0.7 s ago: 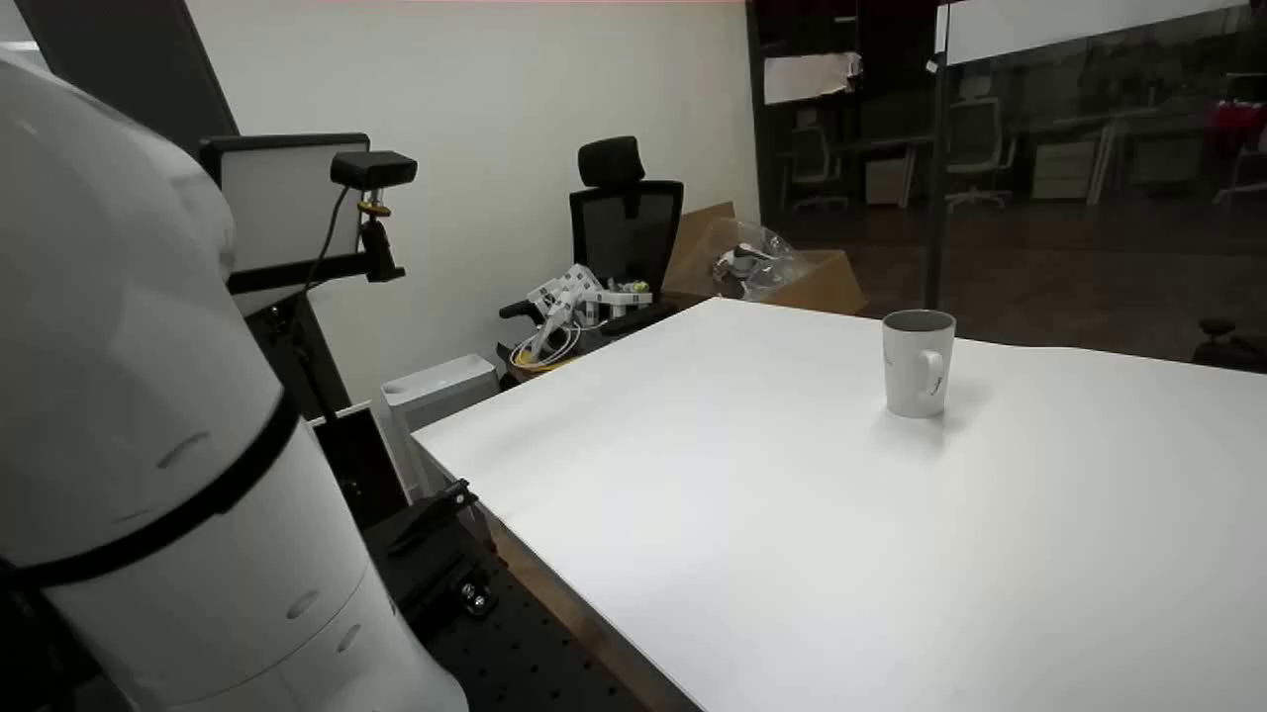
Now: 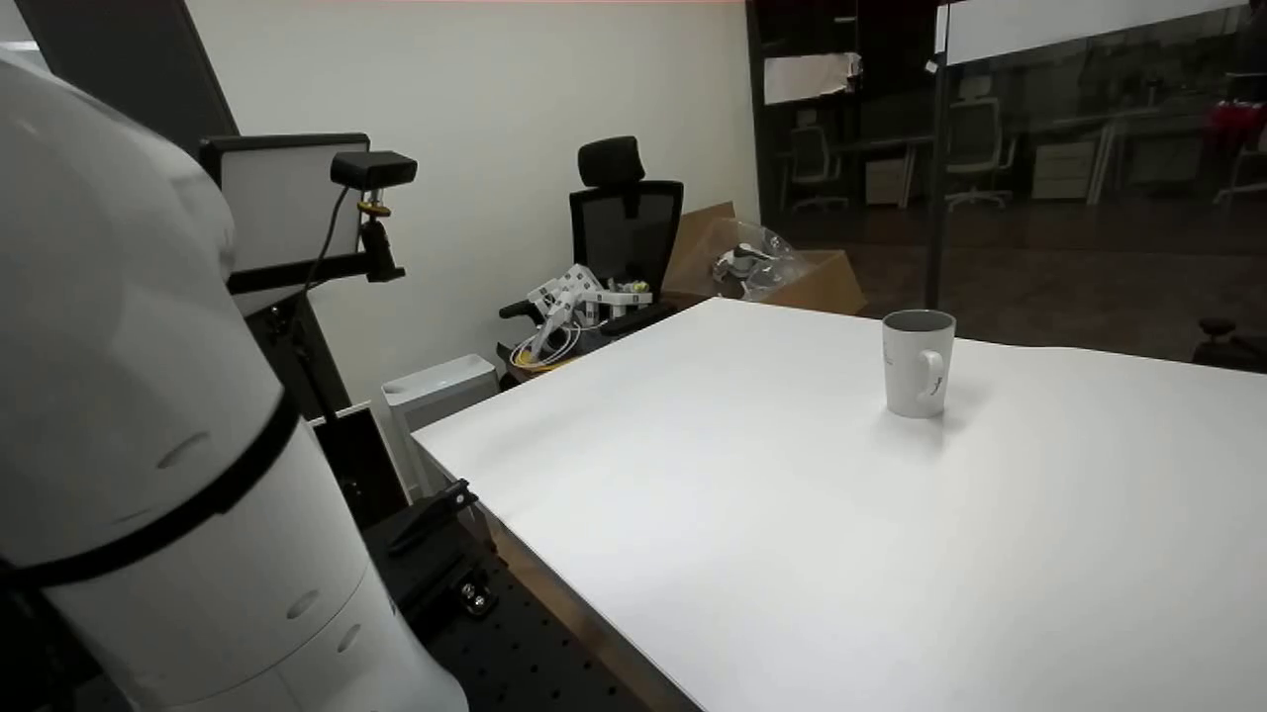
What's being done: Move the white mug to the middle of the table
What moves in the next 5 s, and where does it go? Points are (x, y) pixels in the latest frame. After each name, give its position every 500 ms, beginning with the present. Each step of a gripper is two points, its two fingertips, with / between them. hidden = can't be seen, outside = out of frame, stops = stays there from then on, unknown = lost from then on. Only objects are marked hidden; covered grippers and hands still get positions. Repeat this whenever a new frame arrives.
robot gripper: outside outside (936, 103)/(1077, 89) (925, 185)/(1048, 186) (916, 242)/(1036, 244) (902, 265)/(1023, 262) (886, 289)/(996, 282) (854, 301)/(943, 293) (869, 311)/(955, 300) (892, 321)/(967, 305) (880, 332)/(945, 318)

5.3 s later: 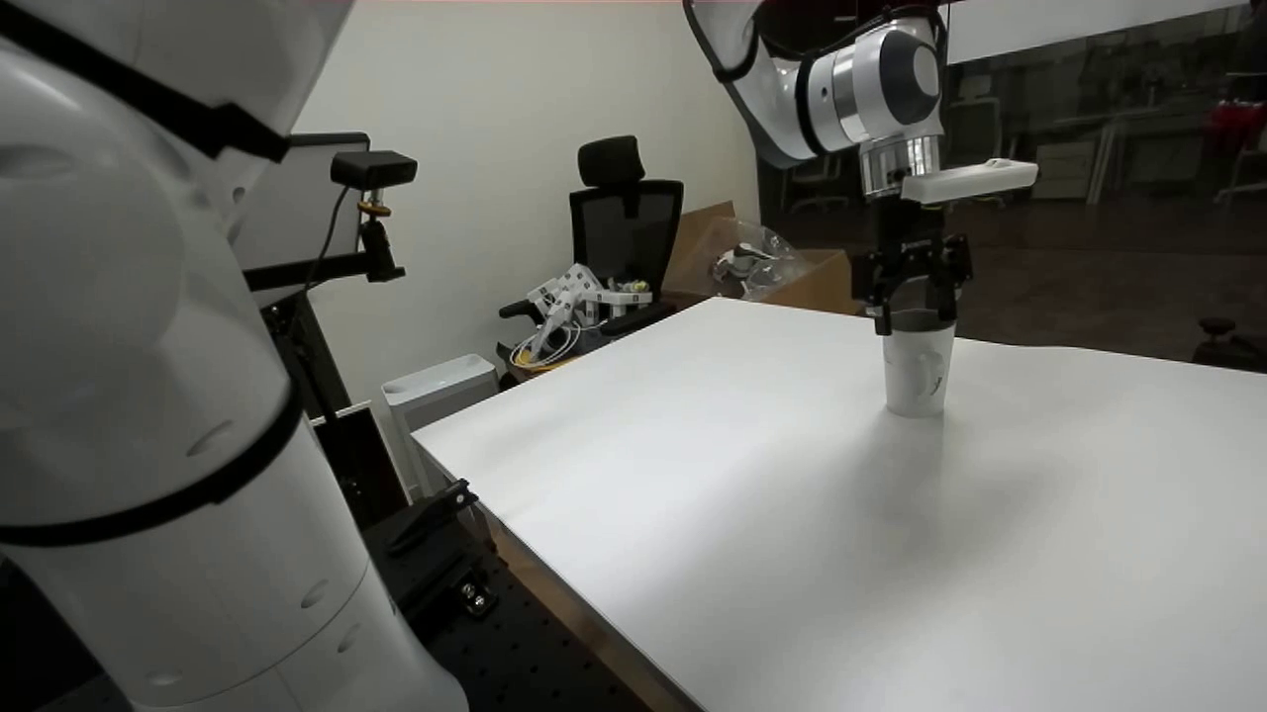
white mug: (919, 364) (919, 364) (919, 362) (909, 357) (890, 349) (869, 343) (843, 356) (830, 380) stops
robot gripper: (883, 334)/(946, 320) (862, 344)/(915, 329) (871, 345)/(897, 336) (874, 342)/(882, 338) (858, 337)/(866, 333) (841, 333)/(849, 329) (812, 340)/(820, 336) (794, 359)/(802, 354) (782, 367)/(799, 360) (773, 365)/(812, 354) (765, 363)/(824, 348)

